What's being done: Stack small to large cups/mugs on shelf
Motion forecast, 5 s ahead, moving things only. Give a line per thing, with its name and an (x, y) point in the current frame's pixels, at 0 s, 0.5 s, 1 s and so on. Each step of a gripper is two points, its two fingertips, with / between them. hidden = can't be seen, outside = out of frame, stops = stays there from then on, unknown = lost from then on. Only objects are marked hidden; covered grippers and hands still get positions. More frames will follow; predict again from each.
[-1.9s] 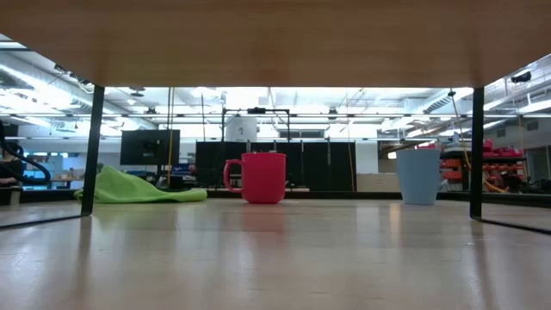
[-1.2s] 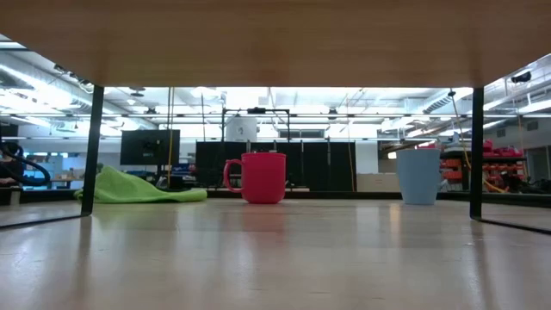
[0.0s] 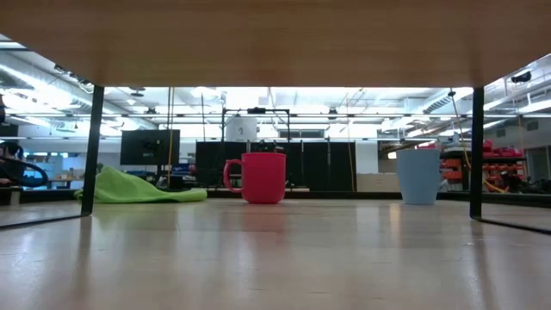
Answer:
right gripper: outside outside outside outside (445, 113)/(456, 112) (433, 129)/(443, 129) (420, 146)/(430, 146) (426, 148)/(437, 148) (433, 157)/(442, 157) (428, 159)/(437, 159) (426, 160)/(434, 160)

